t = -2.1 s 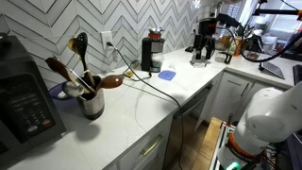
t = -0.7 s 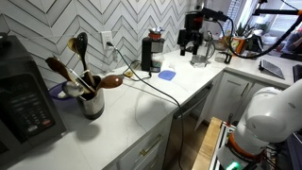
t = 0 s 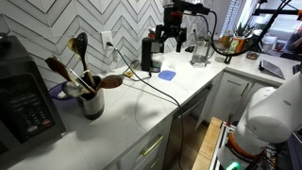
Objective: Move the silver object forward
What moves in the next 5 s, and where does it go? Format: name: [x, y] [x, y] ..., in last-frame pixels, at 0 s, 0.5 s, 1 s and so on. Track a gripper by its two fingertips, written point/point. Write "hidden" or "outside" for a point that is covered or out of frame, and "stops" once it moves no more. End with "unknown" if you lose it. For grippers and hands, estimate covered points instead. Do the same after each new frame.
gripper: [178, 52]/[163, 53] [150, 55]/[132, 54] [135, 64]/[116, 65] [132, 64]/[114, 64] [123, 70]/[104, 71] [116, 77]/[98, 80] [115, 77]/[95, 80] [113, 77]/[94, 79] [113, 84]/[97, 87] [108, 89]/[103, 90] [105, 89]/[105, 89]

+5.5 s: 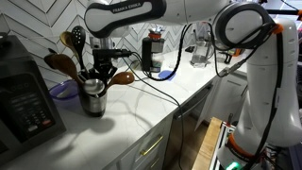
silver utensil holder: [93, 95] [111, 94] [126, 95] [117, 106] [109, 115] [109, 118] [110, 121] [118, 121] [122, 116] [118, 113] [116, 115]
gripper: [106, 86]/[106, 86] [125, 83]/[125, 83] [137, 82]/[137, 82] [128, 94]/[127, 95] [124, 99]/[123, 99] [124, 101]/[124, 101] [121, 106]/[121, 106] [130, 107]/[130, 108] [134, 101]/[134, 101] [127, 98]/[127, 98] [124, 100]/[124, 101]

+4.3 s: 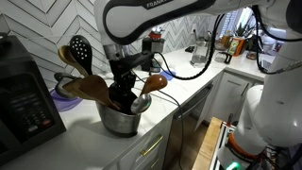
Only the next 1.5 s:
silver utensil holder: [119, 113] [116, 114] [114, 116] [114, 116]
gripper: [129, 98]/[129, 99] [125, 99]/[125, 100] [122, 96]/[119, 99] [123, 80]/[110, 87]

